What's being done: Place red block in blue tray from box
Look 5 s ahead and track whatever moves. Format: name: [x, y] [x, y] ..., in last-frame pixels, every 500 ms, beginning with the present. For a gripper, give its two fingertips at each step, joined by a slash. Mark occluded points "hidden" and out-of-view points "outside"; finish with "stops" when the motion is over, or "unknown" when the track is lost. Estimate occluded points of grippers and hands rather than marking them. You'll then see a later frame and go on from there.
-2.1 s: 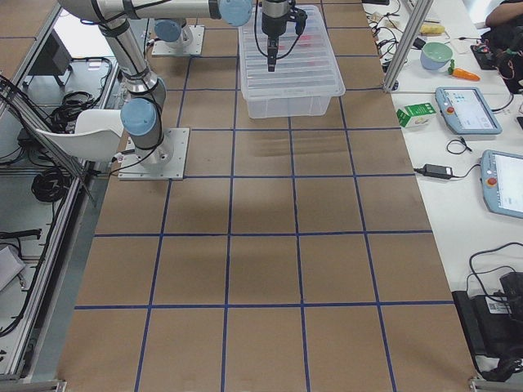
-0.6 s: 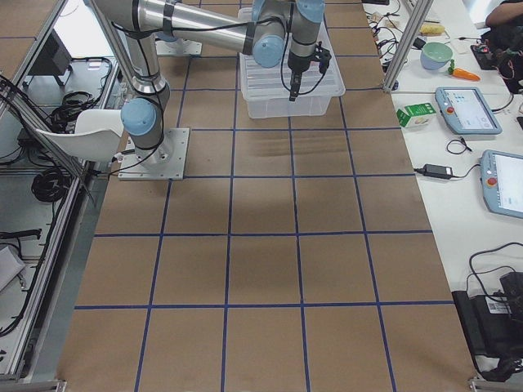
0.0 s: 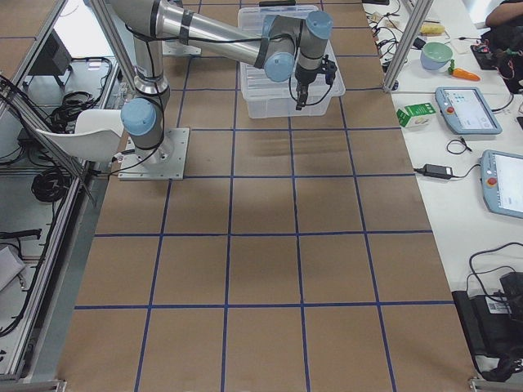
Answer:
clear plastic box lid: [287, 50] [287, 50] [287, 52] [289, 56] [289, 59] [289, 61] [290, 65] [291, 68] [291, 71] [291, 74] [291, 77]
robot's right gripper: [299, 92]/[298, 109] [300, 95]/[299, 112] [302, 99]/[302, 116] [304, 103]/[303, 121] [306, 104]/[306, 121] [306, 109]/[307, 127] [306, 112]/[307, 130] [306, 118]/[308, 135] [307, 119]/[309, 137] [307, 123]/[309, 141] [306, 125]/[309, 142]

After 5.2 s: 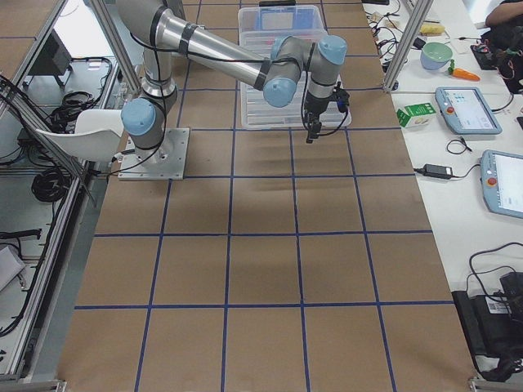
robot's left gripper: outside outside [278, 2]/[276, 11] [274, 17]/[273, 27] [273, 24]/[273, 34] [275, 30]/[274, 40] [278, 33]/[277, 43] [279, 36]/[278, 46] [278, 39]/[278, 49] [277, 43]/[277, 52] [276, 45]/[276, 53]
robot's right gripper: [306, 125]/[309, 142] [305, 120]/[308, 138] [292, 102]/[295, 119] [274, 80]/[274, 97] [269, 64]/[267, 80] stops

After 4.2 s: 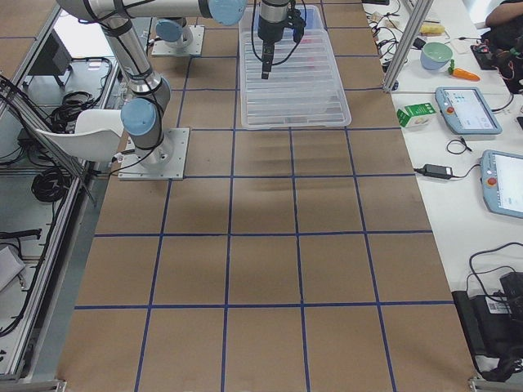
robot's left gripper: [278, 41]/[278, 50] [276, 43]/[276, 52] [277, 47]/[277, 53] [281, 42]/[281, 46] [284, 21]/[284, 25] [286, 1]/[286, 5] outside outside/[282, 0] [284, 16]/[284, 18] [286, 13]/[286, 18] outside/[287, 1]
robot's right gripper: [266, 62]/[265, 78] [265, 62]/[264, 79] [265, 62]/[264, 79] [265, 62]/[265, 79] [265, 62]/[265, 79] [265, 64]/[265, 81] [269, 69]/[267, 85] [277, 84]/[275, 102] [284, 103]/[282, 122] [291, 116]/[293, 136] [295, 129]/[298, 149]

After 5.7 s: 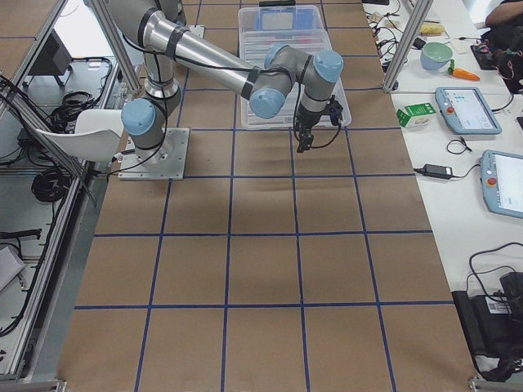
clear plastic box lid: [291, 78] [291, 78] [291, 76] [290, 71] [290, 66] [289, 62] [288, 57] [288, 53] stops
robot's right gripper: [297, 132]/[300, 152] [296, 130]/[299, 150] [296, 130]/[299, 149] [297, 124]/[300, 143] [297, 119]/[300, 138] [298, 113]/[300, 131] [298, 110]/[299, 128] [298, 105]/[298, 123] [298, 102]/[297, 120] stops

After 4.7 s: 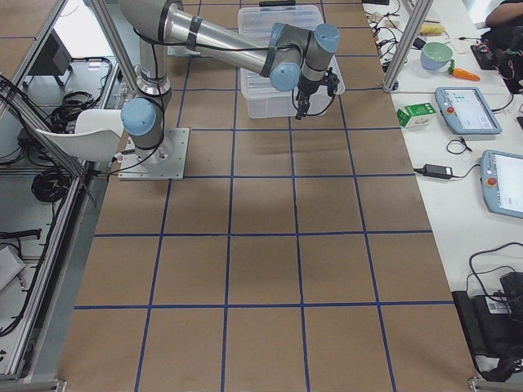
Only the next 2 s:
robot's right gripper: [298, 101]/[298, 118] [300, 94]/[299, 112] [287, 69]/[286, 86] [271, 52]/[269, 68] [269, 54]/[267, 70]

